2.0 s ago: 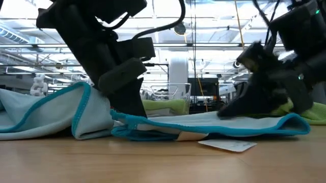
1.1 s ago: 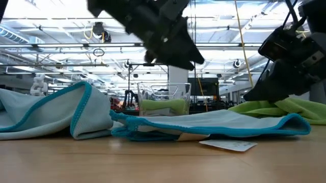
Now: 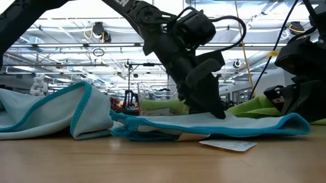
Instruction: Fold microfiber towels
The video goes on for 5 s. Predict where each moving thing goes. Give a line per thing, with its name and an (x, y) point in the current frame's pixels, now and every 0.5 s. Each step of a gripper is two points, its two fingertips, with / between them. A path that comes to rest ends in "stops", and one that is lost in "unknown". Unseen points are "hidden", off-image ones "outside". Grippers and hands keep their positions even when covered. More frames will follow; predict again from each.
light blue towel with teal trim and tag: (210, 126) (210, 124) (192, 119) (188, 118) (189, 118) (190, 118) (195, 109) (202, 102) (211, 100) (213, 99) (215, 98)
crumpled light blue ribbed towel: (56, 113) (59, 113) (62, 113) stops
robot's left gripper: (214, 121)/(222, 120) (212, 120)/(213, 120) (190, 113)/(191, 113) (189, 113)/(190, 113) (191, 112)/(192, 112) (191, 112)/(192, 112) (207, 96)/(207, 96) (214, 68)/(214, 68) (222, 61)/(223, 61) (221, 62)/(222, 62) (190, 70)/(195, 69)
robot's right gripper: (281, 135)/(281, 135) (257, 125)/(257, 125) (253, 121)/(254, 125) (241, 109)/(247, 124) (232, 113)/(241, 128) (232, 125)/(239, 131) (235, 129)/(236, 130) (244, 85)/(241, 93) (223, 60)/(219, 71) (220, 74)/(218, 78) (220, 77)/(220, 77)

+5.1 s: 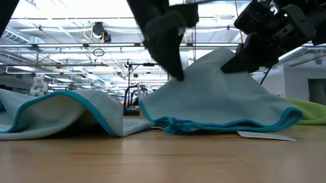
light blue towel with teal trim and tag: (216, 98) (219, 97) (210, 93) (208, 91) (210, 91) (211, 90) (201, 90) (192, 70) (195, 83) (197, 78) (200, 81)
robot's left gripper: (178, 81)/(181, 81) (154, 118)/(153, 122) (154, 97)/(154, 97) (148, 95)/(147, 96) (146, 103)/(146, 104) (150, 94)/(150, 94) (150, 94)/(150, 94) (154, 53)/(155, 53) (147, 66)/(147, 66) (162, 53)/(163, 53) (161, 69)/(161, 69)
robot's right gripper: (219, 75)/(219, 76) (219, 68)/(219, 69) (219, 67)/(219, 67) (218, 64)/(217, 64) (218, 64)/(217, 64) (218, 61)/(215, 64) (213, 60)/(213, 60) (208, 35)/(208, 35) (214, 54)/(214, 55) (214, 37)/(213, 37) (222, 63)/(222, 63)

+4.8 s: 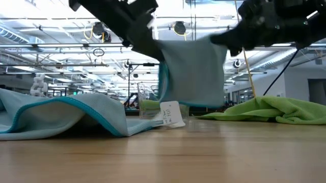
light blue towel with teal trim and tag: (192, 73) (213, 94) (214, 103) (216, 107) (215, 105) (212, 108) (208, 112) (214, 114) (220, 116) (216, 116) (212, 118)
robot's left gripper: (164, 60)/(164, 60) (174, 80)/(174, 80) (153, 103)/(153, 102) (143, 110)/(143, 110) (145, 118)/(145, 117) (141, 118)/(141, 118) (147, 101)/(148, 103) (174, 43)/(174, 42) (151, 104)/(151, 104) (146, 105)/(146, 105) (143, 108)/(144, 107)
robot's right gripper: (209, 44)/(209, 44) (245, 75)/(244, 76) (246, 100)/(245, 101) (252, 94)/(251, 95) (231, 104)/(231, 105) (233, 108)/(233, 109) (233, 108)/(233, 109) (276, 94)/(275, 95) (248, 111)/(248, 112) (237, 108)/(237, 108) (231, 111)/(230, 115)

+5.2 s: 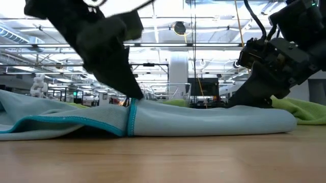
light blue towel with teal trim and tag: (210, 119) (210, 119) (207, 121) (204, 123) (203, 125) (203, 125) (203, 125) (203, 121) (205, 108) (205, 107) (201, 107)
robot's left gripper: (139, 100)/(142, 99) (163, 60)/(166, 53) (171, 126)/(174, 127) (168, 123)/(170, 125) (177, 82)/(179, 81) (193, 107)/(202, 121) (179, 130)/(183, 139) (184, 130)/(185, 131) (192, 100)/(193, 100) (194, 96)/(194, 96) (197, 71)/(211, 71)
robot's right gripper: (227, 107)/(226, 114) (223, 60)/(218, 68) (210, 110)/(209, 110) (208, 116)/(207, 116) (247, 102)/(242, 102) (268, 121)/(247, 117) (249, 113)/(232, 108) (229, 100)/(220, 99) (219, 103)/(213, 98) (210, 124)/(208, 120) (198, 116)/(198, 116)

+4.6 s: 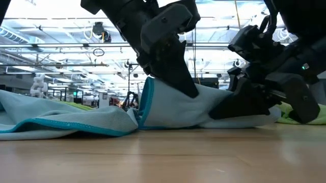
light blue towel with teal trim and tag: (205, 107) (200, 106) (195, 106) (179, 53) (173, 26) (180, 14) (189, 3) hidden hidden hidden (199, 1)
robot's left gripper: (194, 96)/(194, 96) (199, 69)/(216, 70) (184, 81)/(195, 84) (158, 18)/(161, 15) (125, 32)/(128, 27) (150, 5)/outside outside outside outside outside outside
robot's right gripper: (208, 122)/(208, 121) (197, 115)/(197, 115) (193, 108)/(193, 108) (177, 43)/(177, 42) (175, 8)/(175, 8) outside outside outside outside outside outside

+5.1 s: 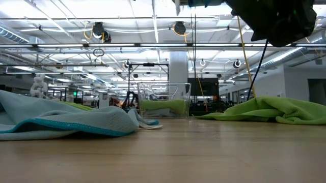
light blue towel with teal trim and tag: (199, 1) (191, 1) (182, 1) (174, 1) (164, 7) (162, 7) (163, 4) (167, 2) (169, 2) (169, 11) (170, 26)
robot's left gripper: outside outside outside outside (158, 6)/(160, 5) (160, 1)/outside outside outside outside (147, 2)/outside outside
robot's right gripper: outside outside outside outside (200, 8)/(197, 24) outside/(180, 9) outside/(175, 18) outside/(169, 12) outside/(171, 2) (176, 13)/(176, 15) (181, 37)/(180, 38)

